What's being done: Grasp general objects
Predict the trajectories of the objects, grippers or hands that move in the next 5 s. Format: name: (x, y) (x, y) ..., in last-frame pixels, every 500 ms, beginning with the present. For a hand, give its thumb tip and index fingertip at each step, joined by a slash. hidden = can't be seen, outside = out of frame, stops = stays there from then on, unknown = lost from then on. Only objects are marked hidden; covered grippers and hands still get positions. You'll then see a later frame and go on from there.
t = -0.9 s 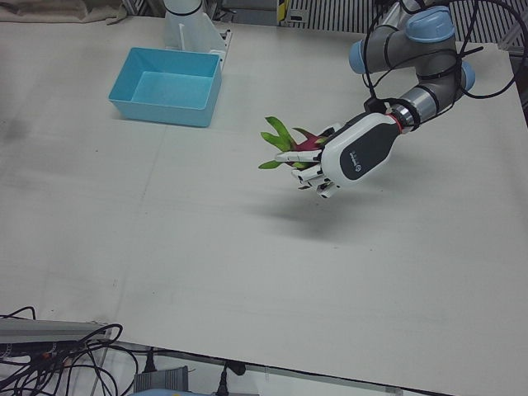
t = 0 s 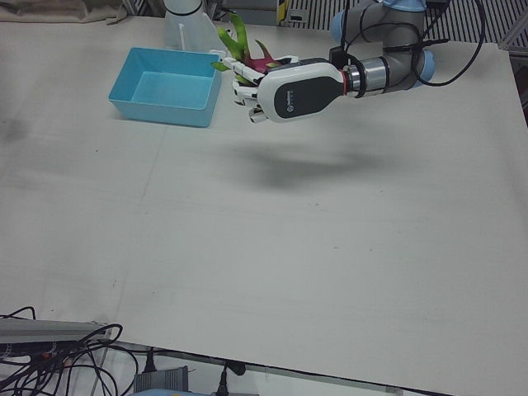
red dragon fruit with green leaves: (252, 60) (234, 40) (221, 20) (220, 20) (221, 24) (218, 21) (213, 12) (208, 3) (206, 2) stops
white five-fingered robot hand: (274, 61)/(223, 60) (256, 40)/(208, 36) (243, 19)/(195, 10) (241, 19)/(194, 9) (242, 24)/(196, 14) (239, 21)/(194, 11) (233, 11)/(191, 6) (227, 2)/(187, 1) (224, 0)/(186, 0) (220, 1)/(185, 0) (217, 1)/(184, 0)

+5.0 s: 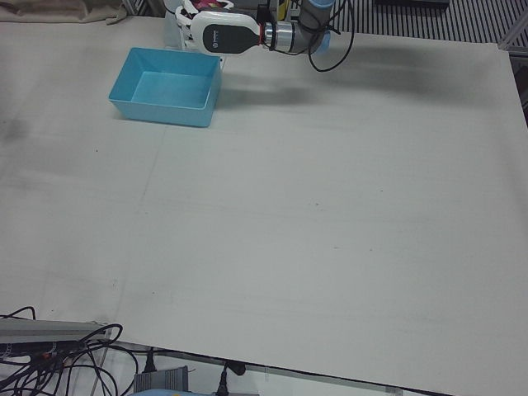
red dragon fruit with green leaves: (203, 3) (202, 3) (201, 8) (199, 16) (197, 24) (196, 29) (192, 34) (184, 40) (175, 42) (166, 39) (157, 37)
white five-fingered robot hand: (217, 1)/(184, 0) (216, 0)/(183, 0) (215, 4)/(182, 3) (213, 12)/(179, 9) (211, 19)/(177, 15) (211, 24)/(175, 20) (207, 30)/(171, 26) (199, 36)/(163, 35) (191, 37)/(154, 39) (184, 35)/(144, 40) (178, 33)/(133, 41)

